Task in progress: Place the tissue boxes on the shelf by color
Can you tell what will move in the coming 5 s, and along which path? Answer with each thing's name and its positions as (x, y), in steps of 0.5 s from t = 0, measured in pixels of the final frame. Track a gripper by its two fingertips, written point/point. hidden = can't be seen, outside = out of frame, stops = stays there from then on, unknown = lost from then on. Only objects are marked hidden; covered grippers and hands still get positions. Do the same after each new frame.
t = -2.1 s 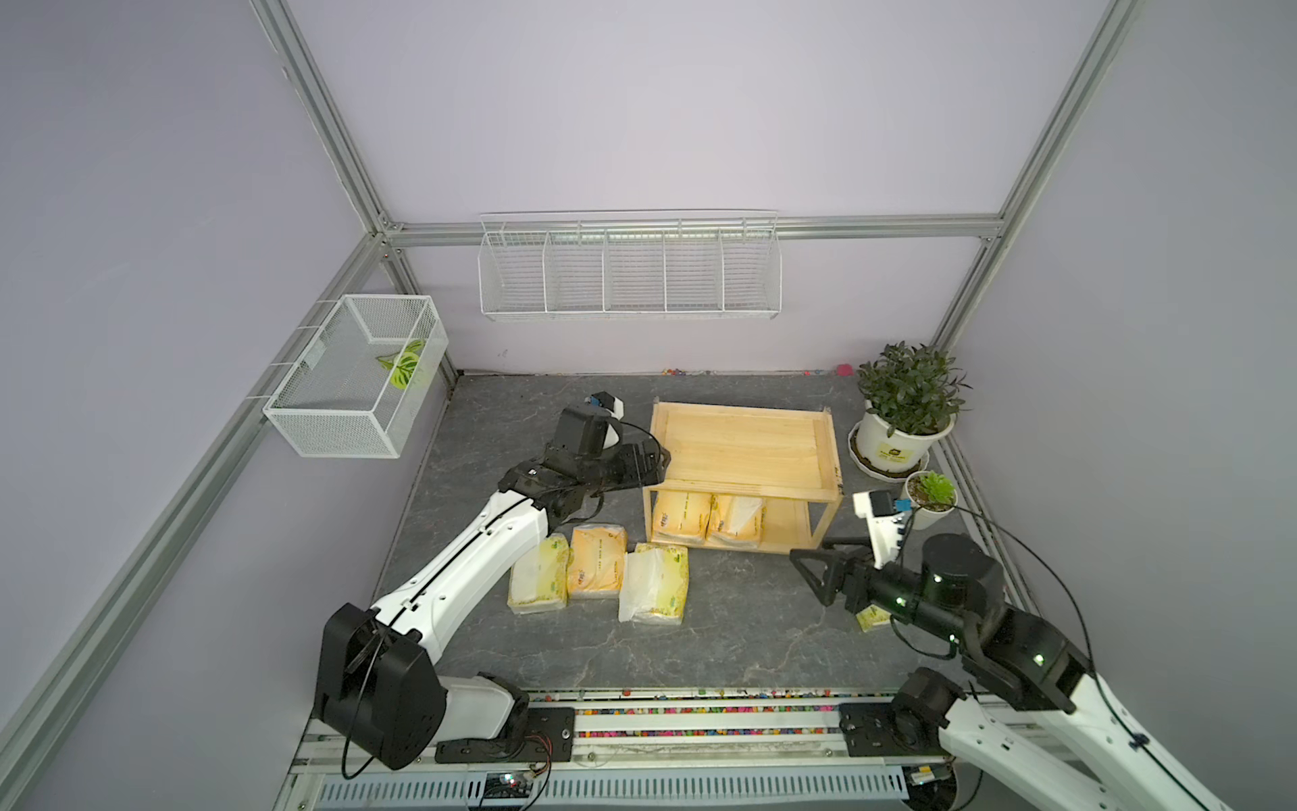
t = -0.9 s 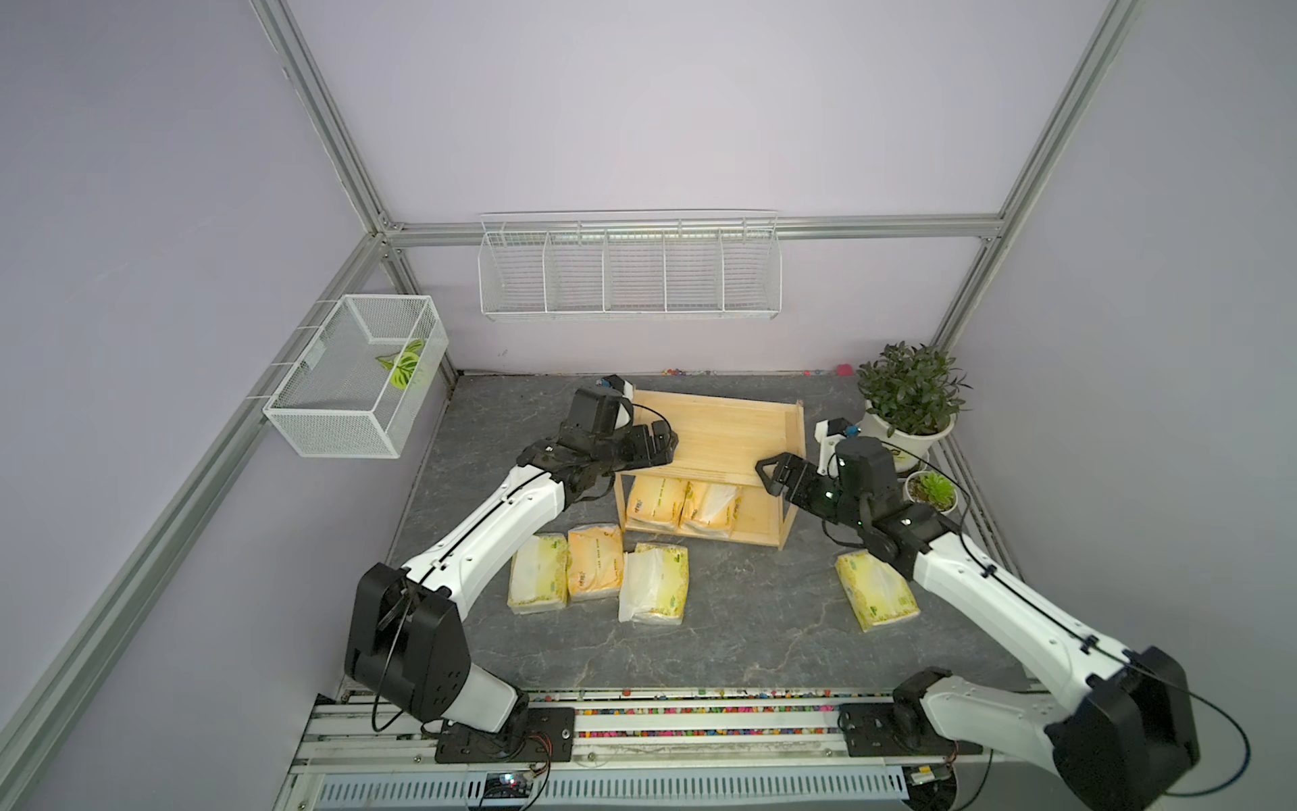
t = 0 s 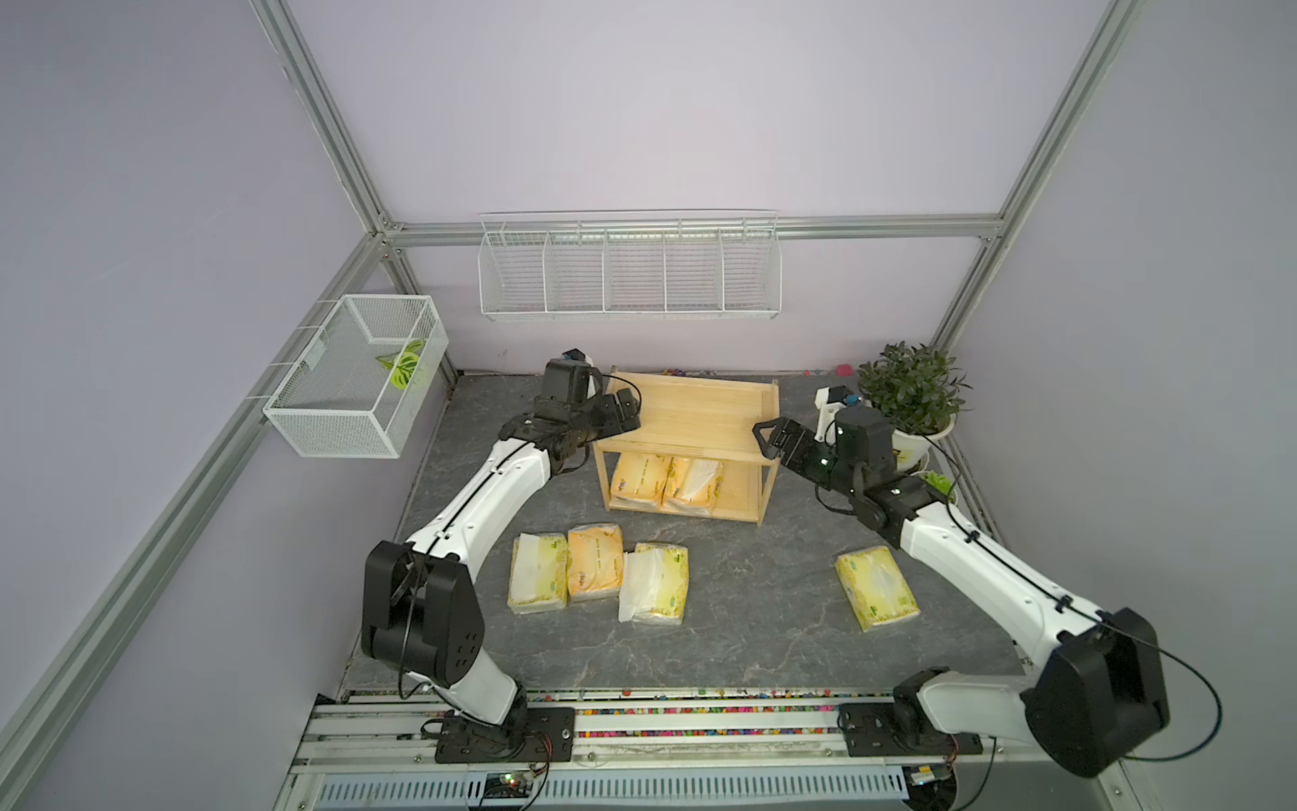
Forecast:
yellow and white tissue pack: (655, 584) (655, 584) (655, 584) (655, 584) (661, 584) (694, 571) (713, 564) stops
robot's left gripper: (592, 419)/(639, 406) (527, 402)/(578, 382) (523, 499)/(572, 475) (518, 516)/(567, 489) (515, 514)/(564, 487) (532, 532)/(580, 508) (558, 571)/(598, 542) (567, 582)/(606, 552) (563, 575)/(601, 543) stops
robot's right gripper: (754, 427)/(789, 447) (788, 449)/(823, 465) (671, 580)/(714, 564) (581, 597)/(624, 575) (587, 613)/(629, 591) (642, 584)/(683, 570) (608, 580)/(647, 570) (607, 572)/(644, 568) (588, 570)/(619, 570) (581, 572)/(602, 574) (599, 581)/(608, 583)

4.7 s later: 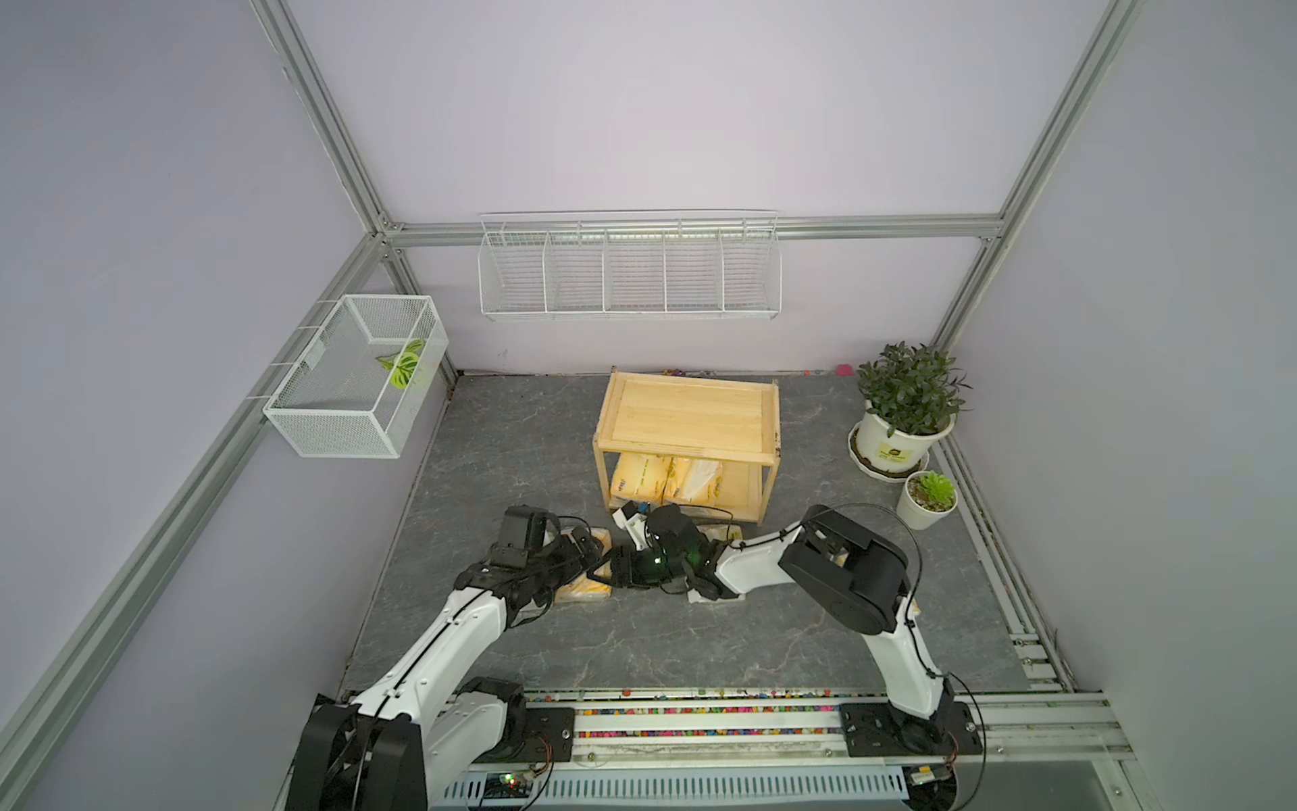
orange tissue pack: (584, 564) (593, 576) (602, 588) (605, 590) (604, 591) (601, 593) (604, 596) (621, 589) (672, 554) (736, 534) (742, 528)
robot's left gripper: (562, 577)/(601, 546) (561, 552)/(601, 522) (559, 557)/(600, 529) (565, 590)/(606, 560) (567, 604)/(605, 570) (575, 593)/(610, 561) (575, 596)/(611, 564) (574, 552)/(613, 524) (575, 515)/(619, 494) (601, 518)/(648, 505) (625, 515)/(672, 507)
robot's right gripper: (587, 575)/(602, 577) (604, 581)/(613, 583) (616, 578)/(630, 578) (625, 580)/(654, 580) (618, 585)/(646, 584) (595, 596)/(612, 600) (604, 607)/(615, 610) (620, 593)/(629, 593) (682, 567)/(691, 569) (743, 545)/(753, 549) (749, 537)/(760, 543)

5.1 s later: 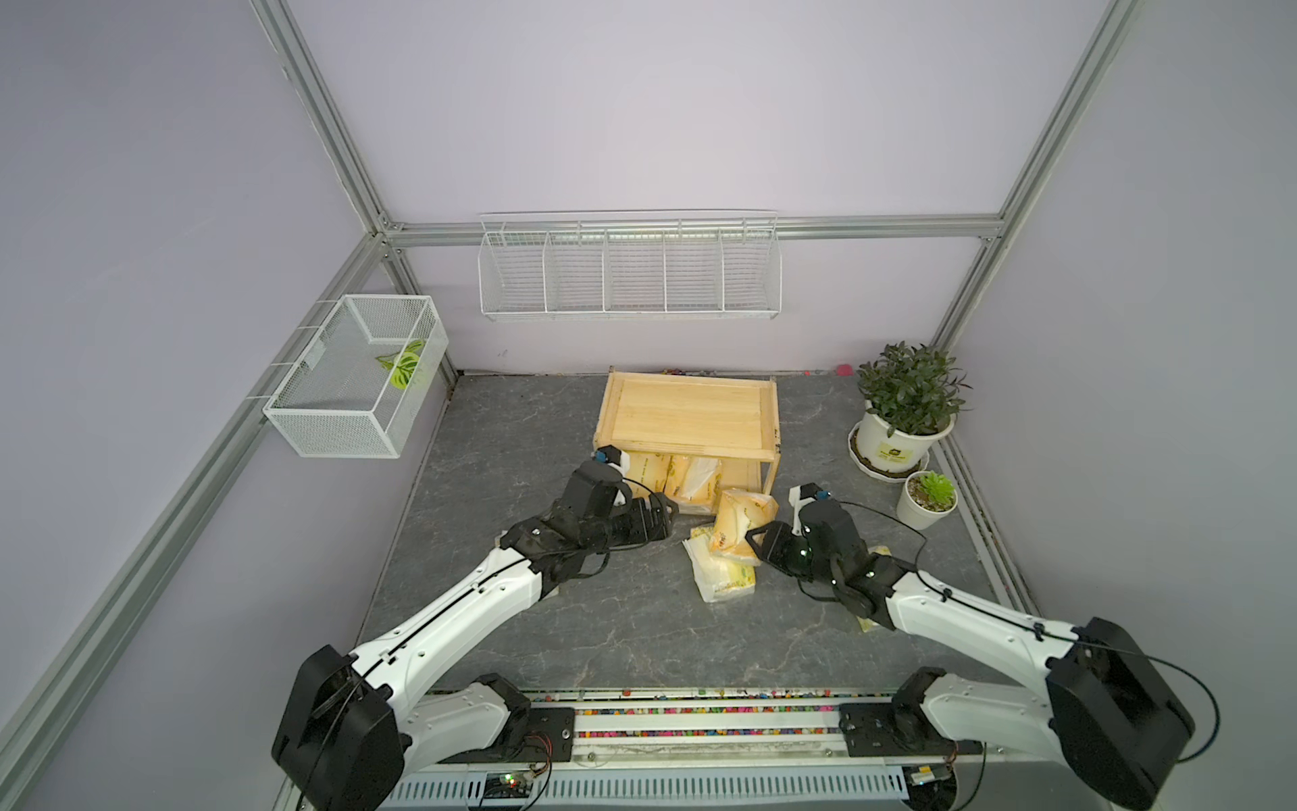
orange tissue pack: (742, 525) (735, 511) (728, 497) (728, 482) stops
robot's left gripper: (629, 515)/(676, 508) (637, 519)/(684, 513) (637, 519)/(684, 513) (637, 521)/(684, 516) (639, 523)/(685, 517) (639, 523)/(686, 518) (661, 510)/(707, 512) (695, 509)/(739, 516) stops
robot's right gripper: (747, 534)/(758, 540) (736, 516)/(746, 523) (729, 509)/(739, 515) (731, 489)/(740, 497) (731, 475)/(751, 494) (734, 476)/(764, 501) (785, 489)/(814, 518) (796, 491)/(815, 525) (767, 467)/(779, 500) (757, 449)/(762, 480) (763, 415)/(764, 445)

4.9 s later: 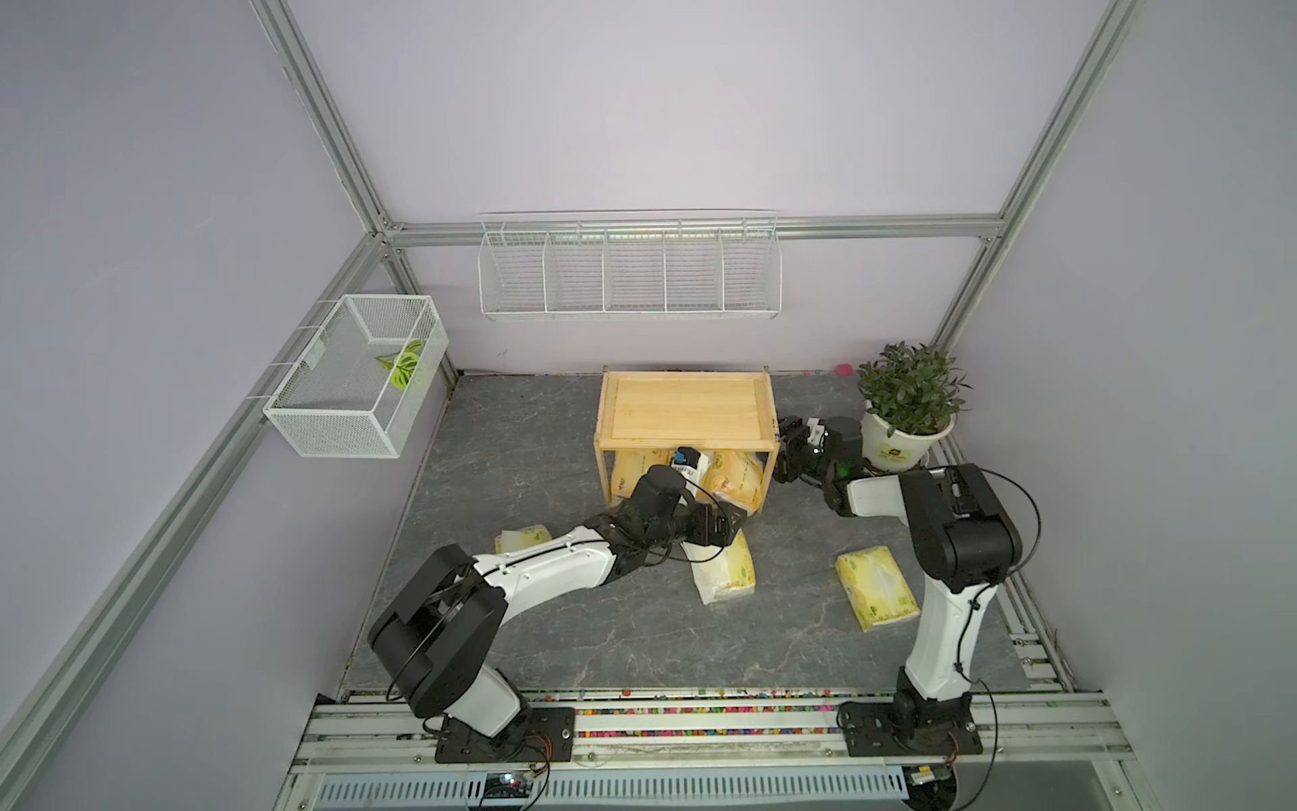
robot's left gripper: (703, 508)/(746, 516) (705, 495)/(749, 508) (713, 488)/(757, 503) (692, 494)/(736, 507) (682, 502)/(727, 512) (696, 511)/(739, 518) (712, 501)/(754, 508) (693, 480)/(739, 488) (718, 522)/(761, 534) (731, 515)/(773, 524) (734, 494)/(775, 503)
robot's right gripper: (759, 421)/(761, 452) (771, 419)/(776, 450) (757, 434)/(763, 464) (731, 459)/(740, 489) (741, 459)/(751, 489) (739, 454)/(748, 484) (749, 440)/(755, 470) stops

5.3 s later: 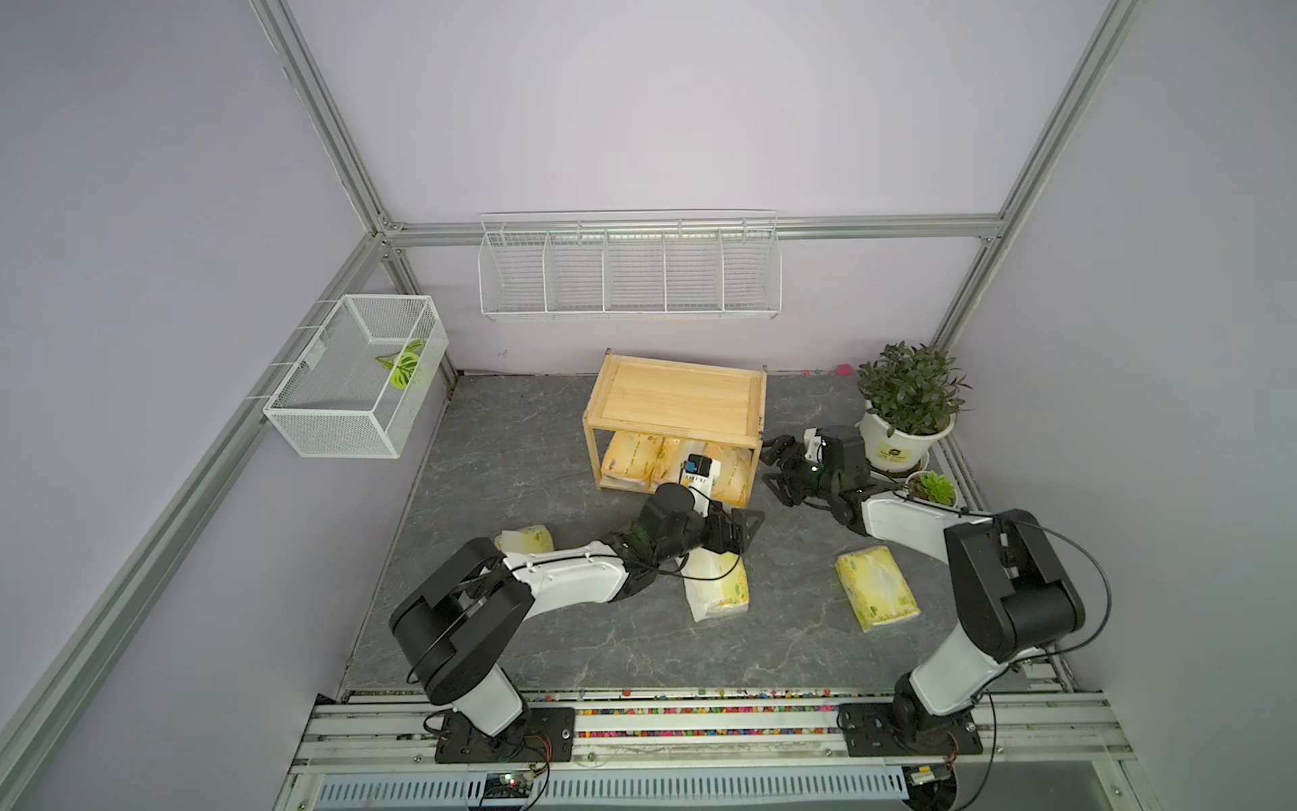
robot's left gripper: (722, 505)/(763, 517) (712, 518)/(753, 526) (721, 489)/(759, 495) (714, 490)/(752, 497) (673, 475)/(718, 480) (665, 482)/(711, 486) (664, 484)/(710, 488) (664, 484)/(710, 488) (664, 485)/(710, 489) (663, 484)/(709, 489) (657, 468)/(705, 472)
robot's right gripper: (751, 447)/(763, 476) (750, 444)/(763, 473) (751, 444)/(764, 473) (757, 444)/(772, 473) (748, 448)/(761, 472) (741, 460)/(750, 474) (752, 460)/(753, 461) (765, 449)/(766, 450) (756, 466)/(757, 466) (739, 465)/(767, 477) (757, 464)/(784, 482)

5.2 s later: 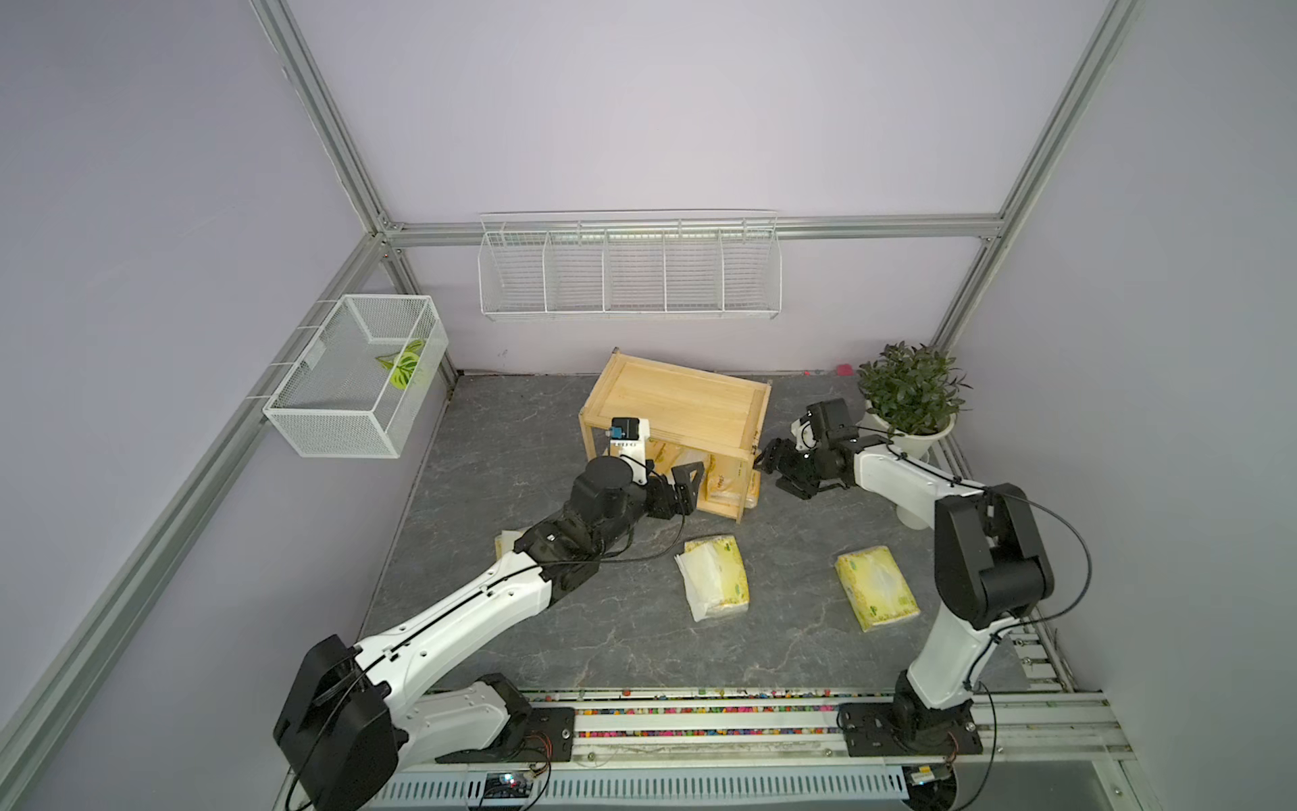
robot's left gripper: (651, 462)/(701, 466) (624, 432)/(677, 428) (550, 390)/(602, 373) (536, 389)/(587, 371) (537, 389)/(587, 371) (544, 378)/(593, 362) (576, 375)/(619, 364) (591, 412)/(628, 401) (597, 422)/(632, 410) (576, 412)/(617, 398) (580, 449)/(624, 441)
robot's right gripper: (751, 465)/(776, 483) (720, 466)/(744, 483) (751, 465)/(775, 486) (746, 455)/(766, 476) (724, 460)/(743, 480) (748, 455)/(769, 478) (778, 469)/(800, 491) (746, 512)/(772, 528) (740, 472)/(766, 489) (751, 484)/(777, 499) (753, 543)/(777, 560)

